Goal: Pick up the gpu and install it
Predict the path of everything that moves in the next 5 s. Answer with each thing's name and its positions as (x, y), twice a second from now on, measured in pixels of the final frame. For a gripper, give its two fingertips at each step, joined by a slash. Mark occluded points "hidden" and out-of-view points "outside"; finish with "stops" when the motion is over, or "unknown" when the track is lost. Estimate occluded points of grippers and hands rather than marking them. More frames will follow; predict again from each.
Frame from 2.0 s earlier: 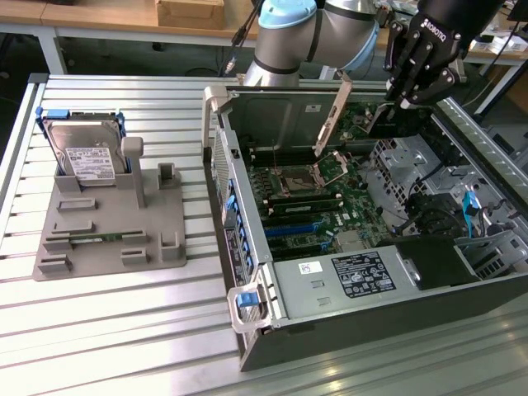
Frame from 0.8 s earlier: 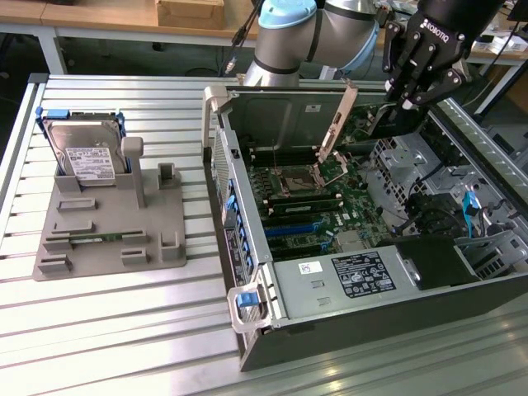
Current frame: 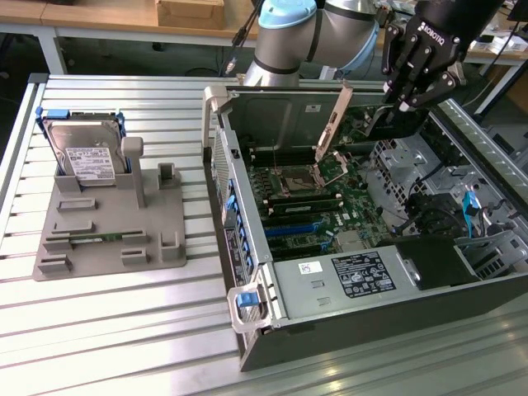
graphics card with metal bracket: (373, 123) (371, 124) (370, 126) (369, 127) (367, 129) (366, 130) (365, 132) (364, 134) (363, 136) (362, 138) (361, 140)
gripper: (385, 112)/(392, 119) (381, 115)/(387, 123) (380, 116)/(387, 124) (380, 116)/(387, 124) (380, 117)/(386, 125) (378, 120)/(385, 128) (377, 122)/(383, 130) (376, 124)/(382, 132) (375, 126)/(381, 134) (374, 128)/(380, 136) (373, 130)/(379, 138)

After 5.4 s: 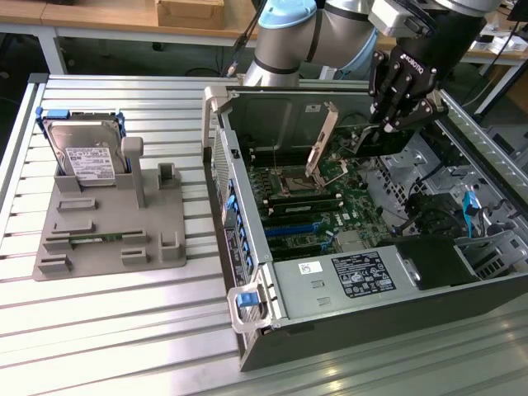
graphics card with metal bracket: (361, 141) (360, 143) (359, 145) (358, 148) (357, 149) (355, 154) (353, 156) (353, 157) (352, 158) (351, 160) (350, 162)
gripper: (372, 131)/(378, 139) (371, 133)/(378, 141) (370, 135)/(376, 143) (369, 137)/(375, 145) (368, 139)/(374, 147) (365, 145)/(371, 153) (364, 146)/(370, 154) (364, 147)/(369, 155) (363, 149)/(368, 157) (361, 152)/(367, 159) (361, 153)/(366, 161)

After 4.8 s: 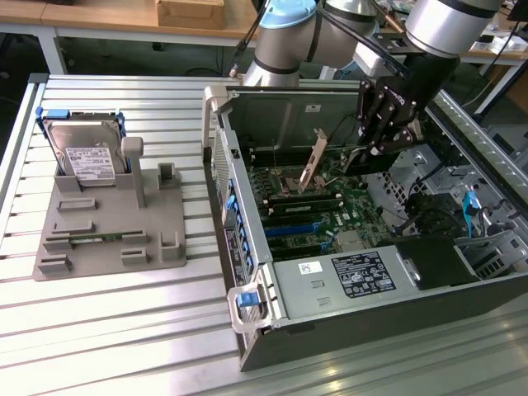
graphics card with metal bracket: (351, 162) (350, 163) (349, 165) (348, 166) (347, 168) (346, 170) (345, 172) (344, 174) (343, 176) (341, 178) (338, 180)
gripper: (361, 152)/(366, 160) (360, 154)/(365, 162) (359, 156)/(364, 164) (358, 158)/(363, 166) (357, 160)/(362, 168) (356, 162)/(361, 170) (355, 164)/(360, 172) (353, 167)/(358, 175) (352, 169)/(357, 177) stops

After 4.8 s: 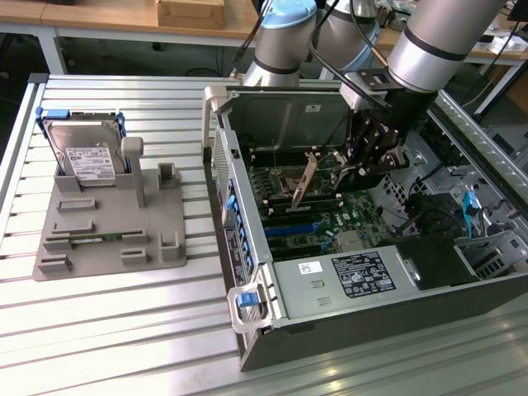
graphics card with metal bracket: (341, 179) (334, 181) (328, 182) (322, 184) (312, 187) (310, 189) (310, 192) (306, 196) (299, 202) (296, 206) (293, 209)
gripper: (351, 172)/(356, 180) (350, 173)/(355, 181) (343, 174)/(348, 181) (332, 175)/(336, 183) (322, 178)/(327, 186) (322, 181)/(326, 189) (323, 184)/(327, 192) (318, 188)/(322, 196) (311, 194)/(314, 203) (307, 198)/(311, 207) (304, 202)/(307, 211)

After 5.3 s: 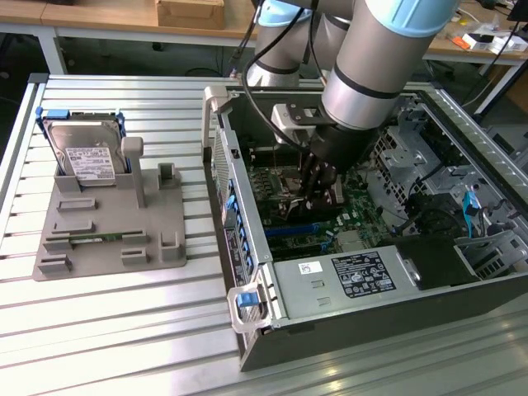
gripper: (302, 203)/(306, 212) (302, 204)/(305, 213) (306, 204)/(309, 213) (302, 206)/(305, 214) (302, 206)/(305, 215) (301, 208)/(304, 217) (299, 210)/(302, 219) (299, 212)/(302, 220) (299, 212)/(302, 221) (298, 213)/(301, 221) (297, 208)/(303, 226)

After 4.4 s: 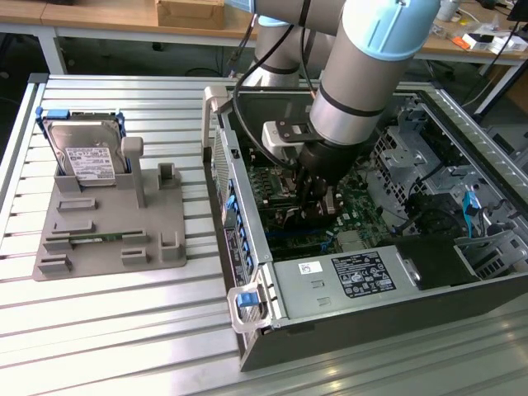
gripper: (298, 213)/(301, 221) (298, 211)/(302, 223) (299, 200)/(307, 222) (301, 192)/(305, 203) (321, 194)/(321, 194) (328, 184)/(328, 184) (336, 182)/(336, 182) (314, 190)/(314, 190) (298, 198)/(298, 199) (290, 204)/(290, 204) (289, 207)/(289, 208)

